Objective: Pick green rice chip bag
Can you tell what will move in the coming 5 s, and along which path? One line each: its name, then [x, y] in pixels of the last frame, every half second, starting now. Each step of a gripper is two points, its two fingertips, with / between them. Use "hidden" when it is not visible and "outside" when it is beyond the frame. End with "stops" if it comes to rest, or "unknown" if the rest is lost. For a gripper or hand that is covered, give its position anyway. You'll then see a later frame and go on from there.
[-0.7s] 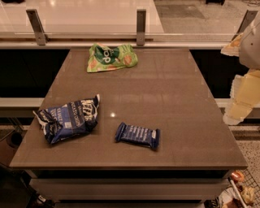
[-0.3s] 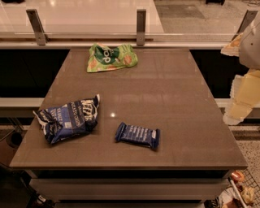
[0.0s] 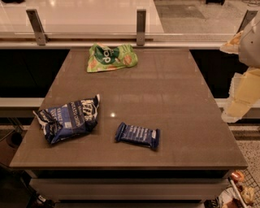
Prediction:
robot gripper: [229, 119]/[222, 49] [207, 108]/[205, 41] [186, 97]/[189, 33] [166, 84]/[173, 26] [156, 77]/[164, 22] [150, 72]/[159, 20] [143, 67]/[154, 18] [130, 64]/[139, 20] [124, 64]/[132, 23] [122, 67]/[130, 28] [120, 69]/[128, 33]

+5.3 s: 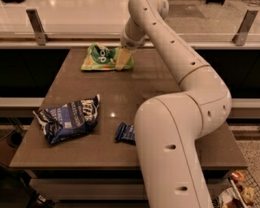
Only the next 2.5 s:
green rice chip bag: [107, 58] [107, 55] [107, 55] [108, 52] [110, 44] [113, 35]
robot gripper: [119, 69]/[126, 35] [118, 64]/[122, 54] [118, 63]/[121, 56] [119, 59]/[121, 53] [121, 50]/[124, 44] [124, 41]/[126, 34]

